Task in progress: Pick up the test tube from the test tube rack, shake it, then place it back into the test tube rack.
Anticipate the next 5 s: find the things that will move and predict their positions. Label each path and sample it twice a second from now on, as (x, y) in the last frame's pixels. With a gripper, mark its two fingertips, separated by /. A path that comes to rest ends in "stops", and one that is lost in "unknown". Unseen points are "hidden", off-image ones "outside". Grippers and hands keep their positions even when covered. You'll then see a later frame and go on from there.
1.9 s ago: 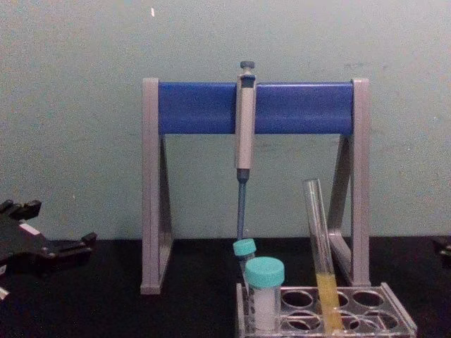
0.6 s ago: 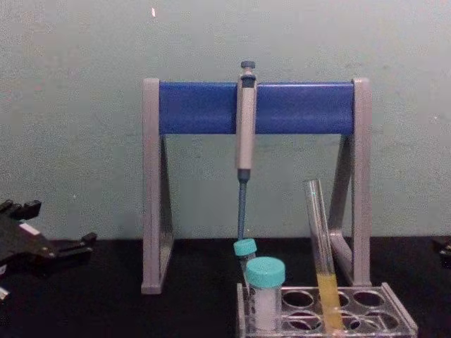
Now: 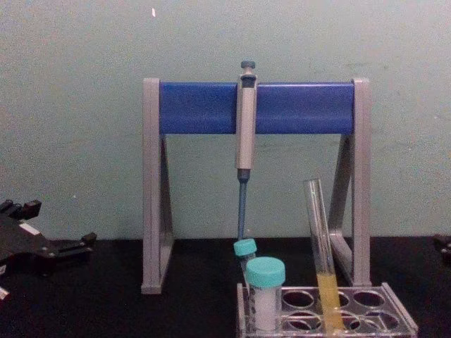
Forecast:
robot's right gripper: (440, 239)/outside (428, 214)/outside (379, 206)/(427, 179) (329, 228)/(372, 199) (305, 224)/(347, 202) (296, 228)/(338, 207) (290, 233)/(331, 211) (291, 232)/(332, 210) (295, 228)/(326, 212) (307, 223)/(318, 217) (308, 223)/(318, 217)

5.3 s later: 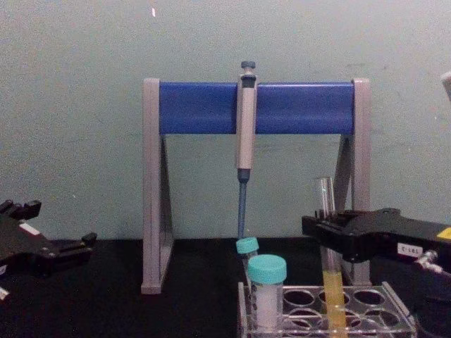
glass test tube with yellow liquid: (331, 260) (334, 237) (338, 199) (334, 182) (331, 164) (330, 151) (344, 156) (357, 162) (360, 167) (359, 173) (378, 170)
robot's right gripper: (308, 223)/(318, 218) (308, 212)/(318, 207) (318, 155)/(329, 151) (334, 116)/(346, 112) (325, 111)/(337, 106) (311, 108)/(321, 102) (347, 133)/(356, 125) (372, 120)/(382, 115) (329, 123)/(339, 120) (337, 129)/(347, 125) (362, 126)/(373, 120)

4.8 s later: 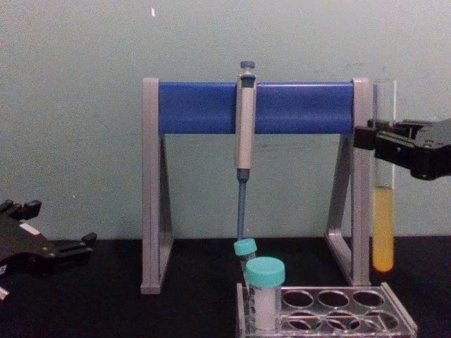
glass test tube with yellow liquid: (384, 176) (370, 162) (342, 161) (371, 176) (377, 168) (351, 162) (354, 173) (349, 184) (342, 198) (335, 213) (334, 225)
robot's right gripper: (359, 132)/(369, 127) (352, 120)/(364, 115) (318, 113)/(329, 109) (344, 135)/(352, 129) (357, 126)/(368, 121) (332, 115)/(342, 112) (331, 129)/(341, 124) (327, 137)/(337, 132) (319, 154)/(329, 149) (314, 171)/(324, 165) (313, 182)/(322, 176)

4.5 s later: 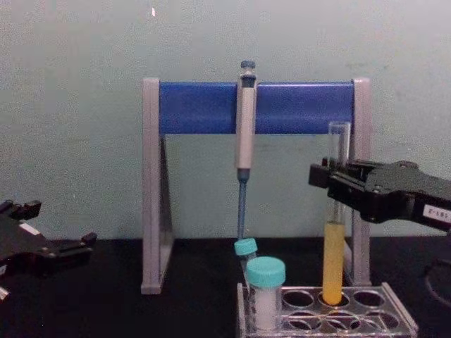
glass test tube with yellow liquid: (335, 213) (334, 225) (332, 236) (331, 247) (328, 256) (328, 261) (328, 261) (323, 262) stops
robot's right gripper: (314, 171)/(324, 165) (313, 182)/(322, 176) (311, 195)/(320, 189) (309, 205)/(318, 199) (306, 220)/(315, 213) (305, 224)/(314, 218) (305, 225)/(314, 218) (300, 227)/(316, 215) (291, 233)/(324, 210) (292, 225)/(330, 199) (339, 139)/(390, 122)

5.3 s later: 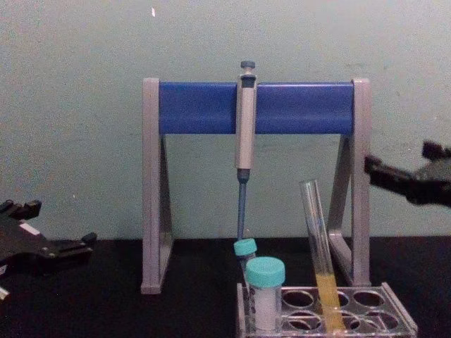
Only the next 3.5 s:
robot's right gripper: (371, 166)/(428, 151) (384, 236)/(441, 221) stops

